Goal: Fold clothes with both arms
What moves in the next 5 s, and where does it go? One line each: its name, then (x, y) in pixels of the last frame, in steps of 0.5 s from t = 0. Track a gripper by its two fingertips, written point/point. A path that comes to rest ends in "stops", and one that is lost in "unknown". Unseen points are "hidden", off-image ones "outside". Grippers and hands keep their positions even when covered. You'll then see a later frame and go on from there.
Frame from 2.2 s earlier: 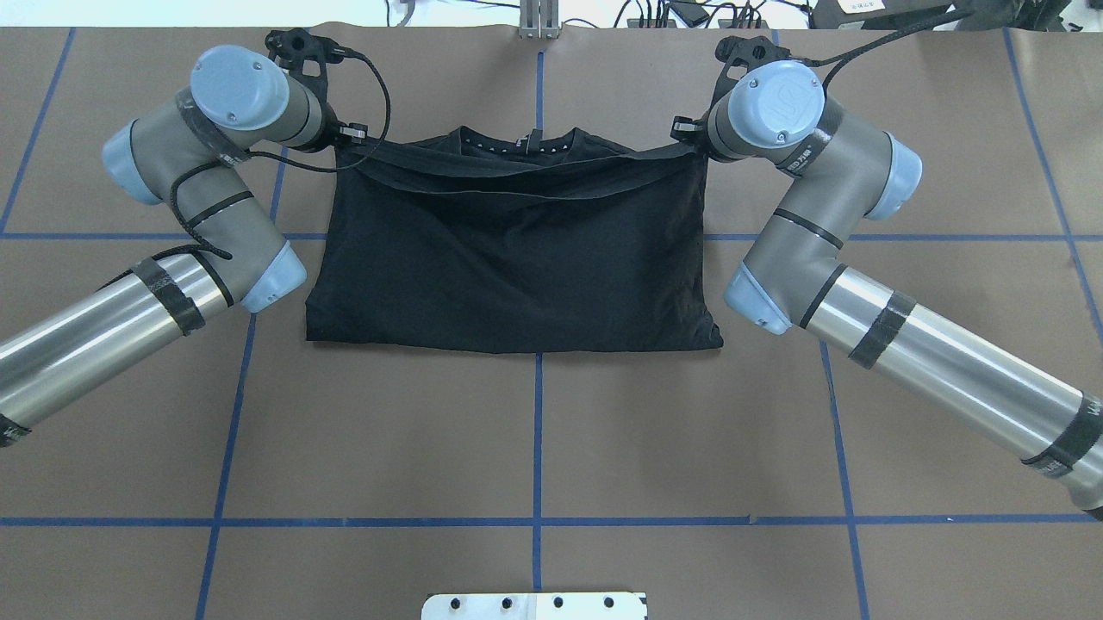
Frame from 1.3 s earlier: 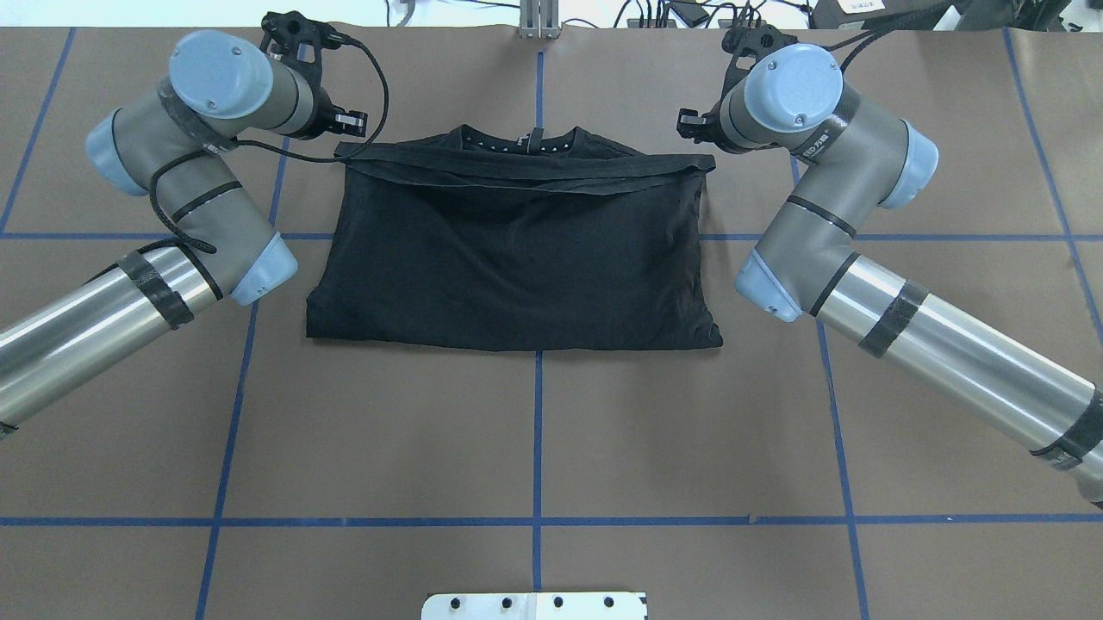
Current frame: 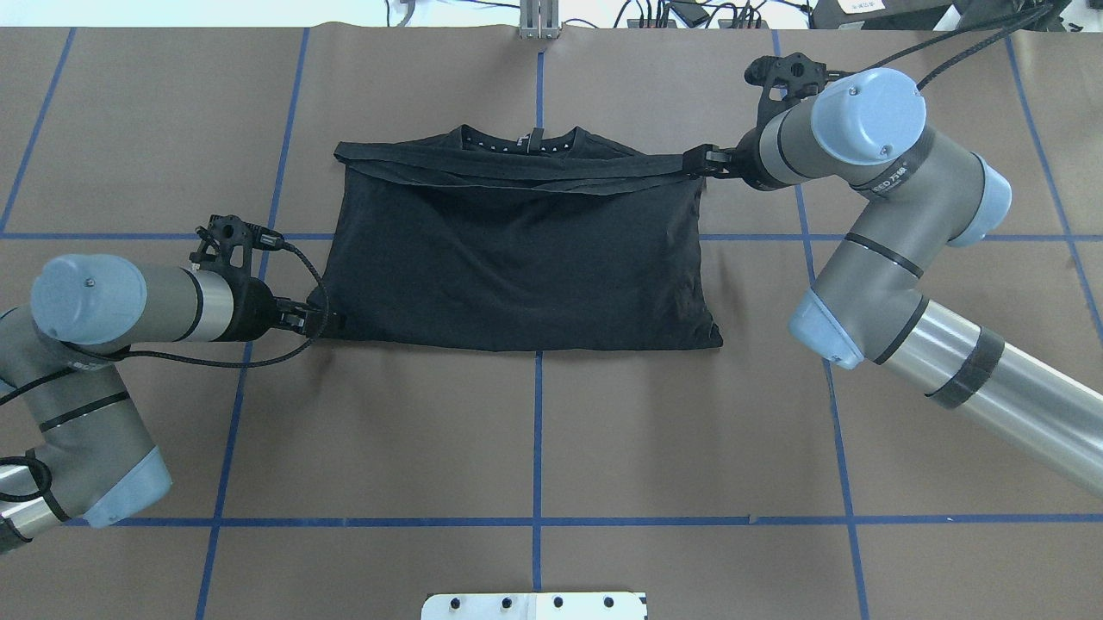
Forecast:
black T-shirt: (519, 246) (519, 246) (519, 246) (514, 242) (492, 221) (482, 209) (475, 200) stops
robot's left gripper: (292, 302)/(343, 318) (314, 326)/(353, 338) (323, 328)/(351, 336) (326, 316)/(328, 317) (287, 202)/(289, 202) (299, 110)/(301, 111) (268, 92)/(298, 105) (227, 100)/(275, 125) (223, 102)/(272, 127) stops
robot's right gripper: (693, 173)/(753, 178) (693, 175)/(753, 180) (693, 176)/(753, 181) (691, 180)/(751, 185) (689, 183)/(749, 188) (687, 185)/(747, 190) (673, 190)/(733, 196) (619, 180)/(676, 193) (592, 196)/(644, 211) (587, 206)/(636, 219) (585, 219)/(630, 229)

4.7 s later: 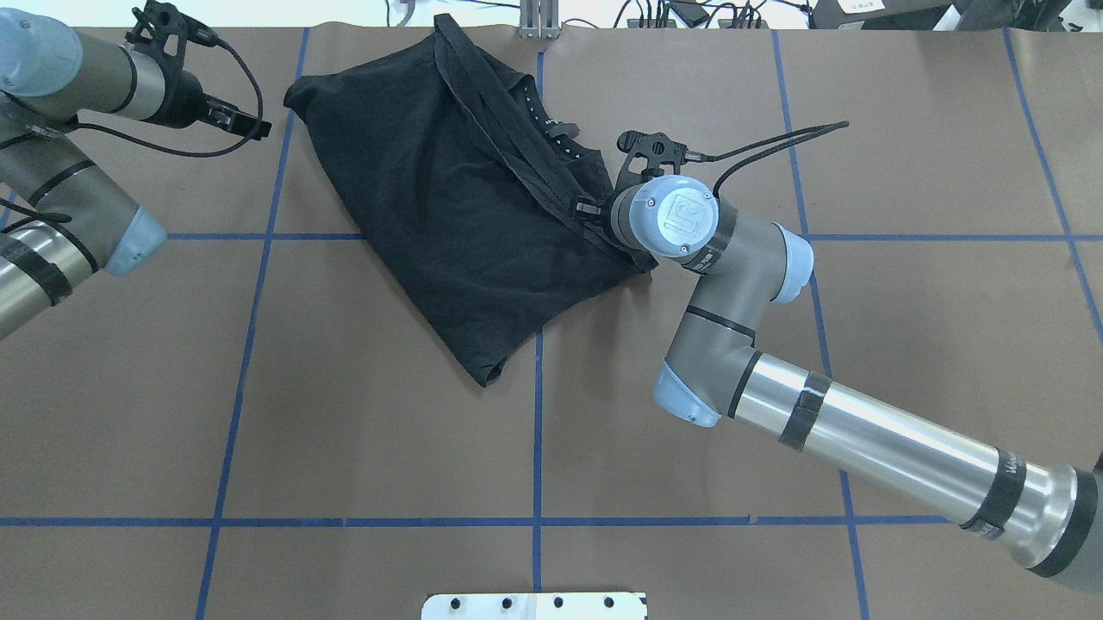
black T-shirt: (472, 196) (472, 196) (473, 198) (492, 226) (510, 255) (520, 285) stops
robot's right gripper: (585, 213)/(632, 225) (585, 221)/(625, 230) (598, 225)/(604, 226) (613, 238)/(617, 238) (624, 316)/(628, 317) (613, 380)/(617, 380) (613, 372)/(632, 374) (584, 298)/(652, 301) (543, 260)/(605, 262) (554, 265)/(590, 264) (561, 268)/(580, 267)

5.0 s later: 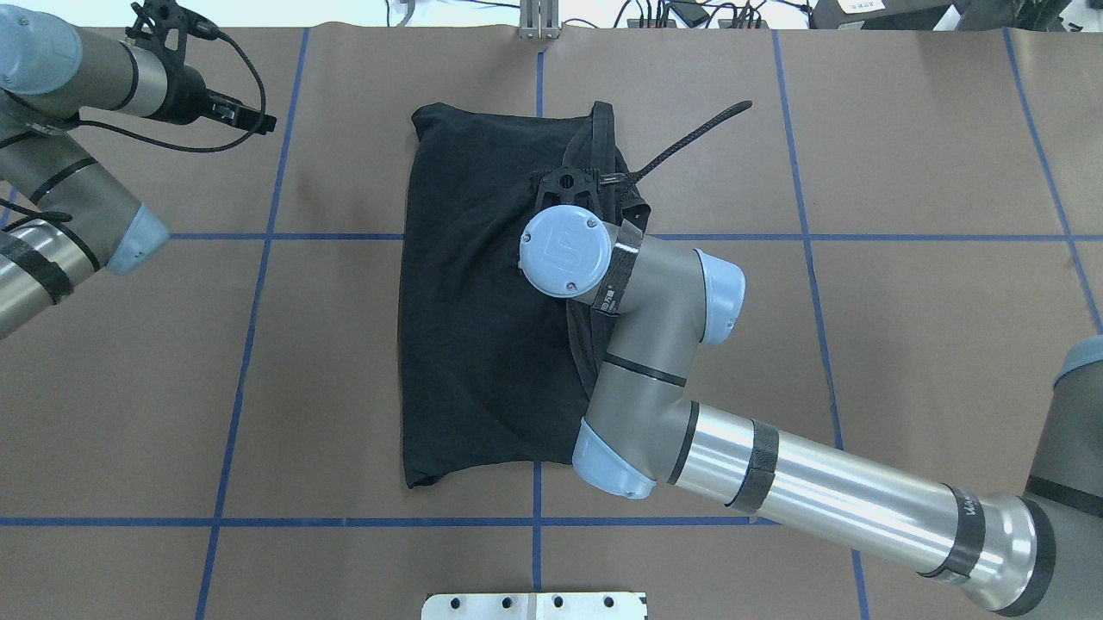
robot's right gripper: (561, 268)/(579, 267) (569, 266)/(569, 266) (628, 273)/(628, 273) (663, 282)/(663, 282) (619, 275)/(636, 275) (577, 312)/(636, 318) (572, 374)/(638, 381) (585, 384)/(634, 388) (616, 379)/(616, 379) (665, 379)/(666, 379) (670, 380)/(691, 379)

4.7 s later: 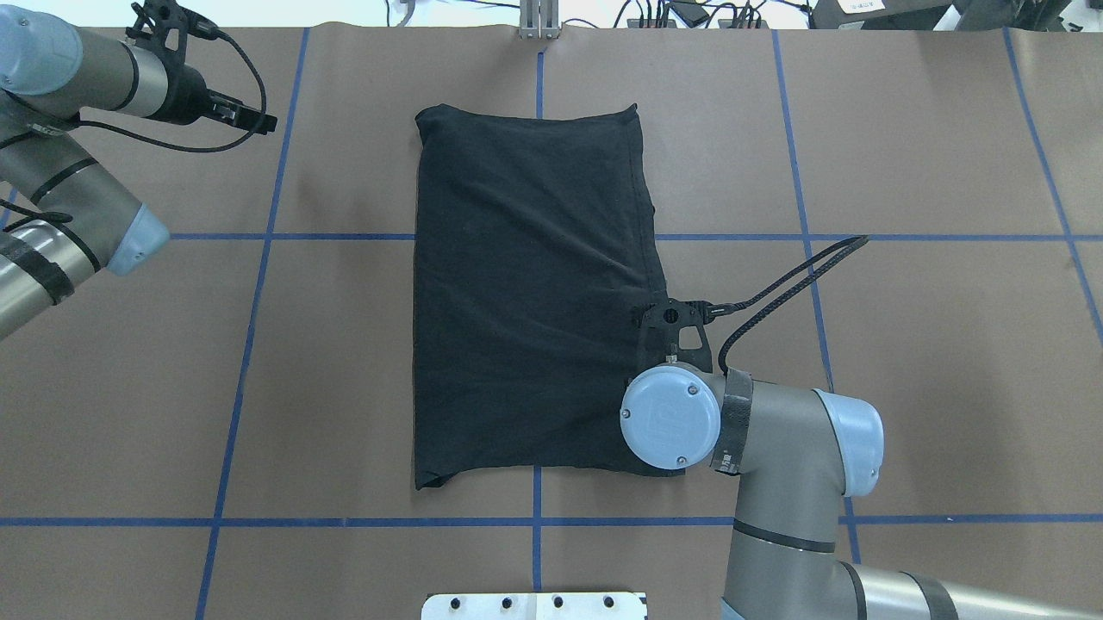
robot's left gripper: (226, 102)/(275, 125) (242, 99)/(293, 115) (279, 185)/(334, 191) (349, 341)/(407, 337) (386, 437)/(442, 422) (393, 473)/(448, 456) (405, 479)/(450, 465) (414, 480)/(452, 469) (420, 482)/(458, 471) (430, 477)/(451, 471) (442, 471)/(443, 470)
robot's right gripper: (680, 382)/(681, 382) (644, 362)/(690, 361) (627, 346)/(697, 348) (652, 354)/(720, 356) stops

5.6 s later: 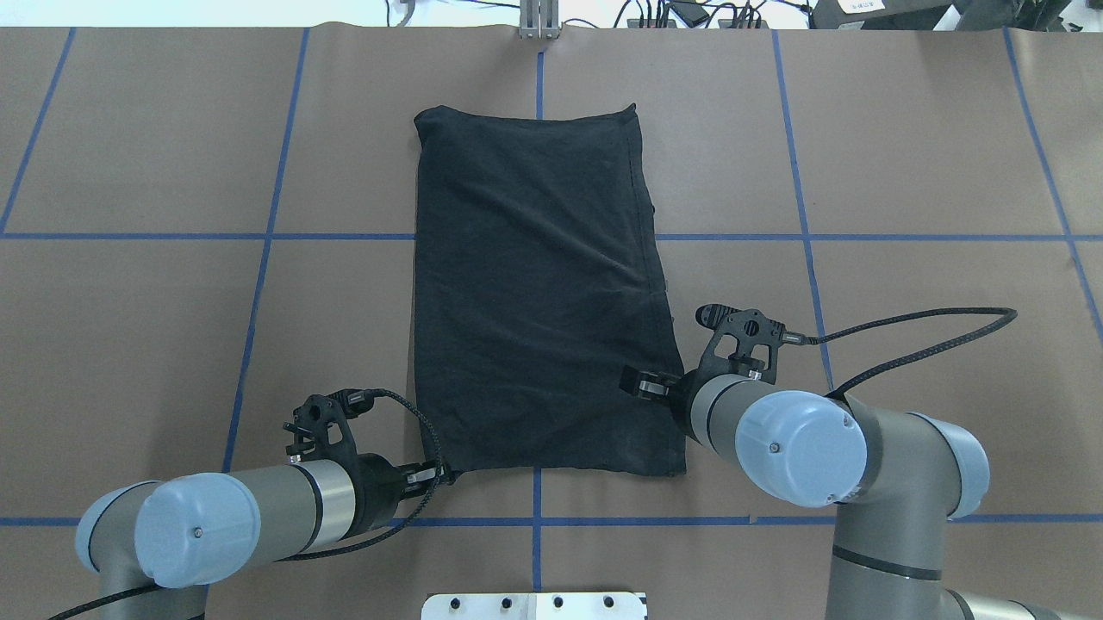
black T-shirt: (539, 293) (539, 293) (539, 293) (539, 293) (539, 293) (539, 293) (539, 293) (539, 294) (537, 312) (536, 324) (536, 306)
robot's left gripper: (448, 473)/(450, 473) (449, 474)/(451, 473) (449, 474)/(450, 474) (448, 474)/(450, 474) (449, 474)/(451, 474) (449, 474)/(451, 474) (450, 474)/(452, 474) (452, 474)/(454, 474) (449, 478)/(451, 477) (448, 483)/(450, 483) (439, 418)/(441, 417)
robot's right gripper: (636, 378)/(697, 395) (613, 408)/(670, 427) (614, 419)/(659, 440) (606, 415)/(648, 436) (611, 414)/(642, 430) (624, 419)/(624, 419) (624, 409)/(624, 409) (631, 407)/(631, 407) (630, 441)/(630, 441) (627, 466)/(627, 466) (617, 404)/(617, 404)

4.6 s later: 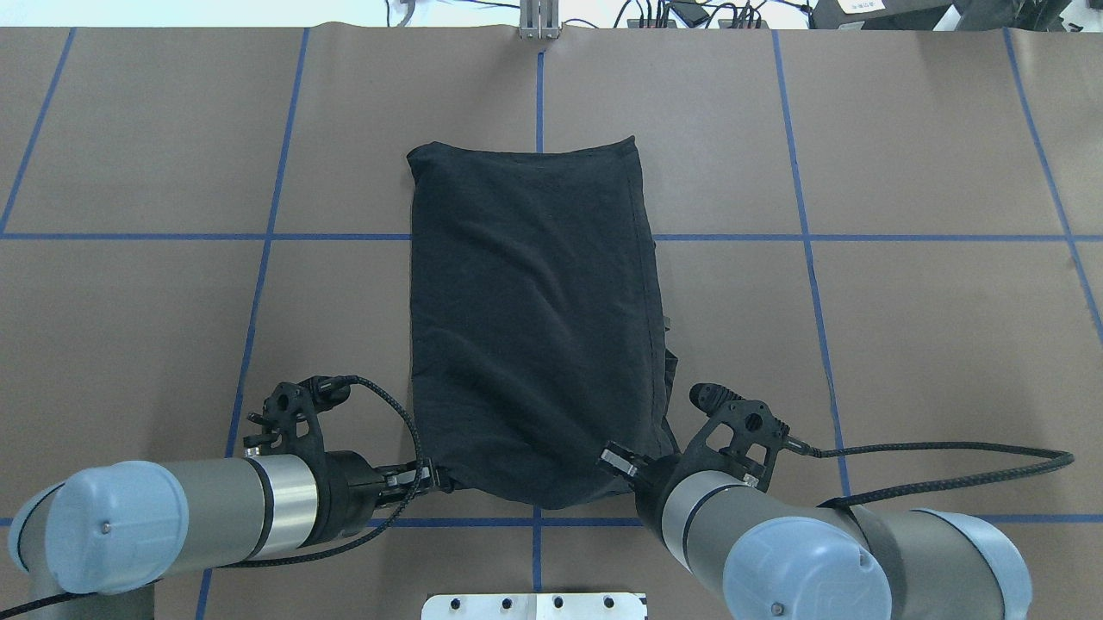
black T-shirt: (536, 325) (536, 301) (533, 275) (528, 242) (521, 223) (517, 210) stops
robot's left gripper: (446, 477)/(447, 477) (439, 397)/(441, 396) (429, 281)/(431, 280) (417, 178)/(419, 178) (423, 129)/(425, 129) (428, 119)/(430, 119) (432, 121)/(434, 121) (372, 106)/(414, 107) (313, 119)/(369, 125) stops
robot's right gripper: (625, 460)/(625, 460) (616, 383)/(616, 383) (614, 287)/(614, 287) (600, 201)/(600, 201) (576, 147)/(576, 147) (580, 140)/(580, 140) (596, 144)/(596, 144) (611, 98)/(646, 110) (558, 123)/(619, 139) (537, 186)/(597, 191) (534, 228)/(584, 222)

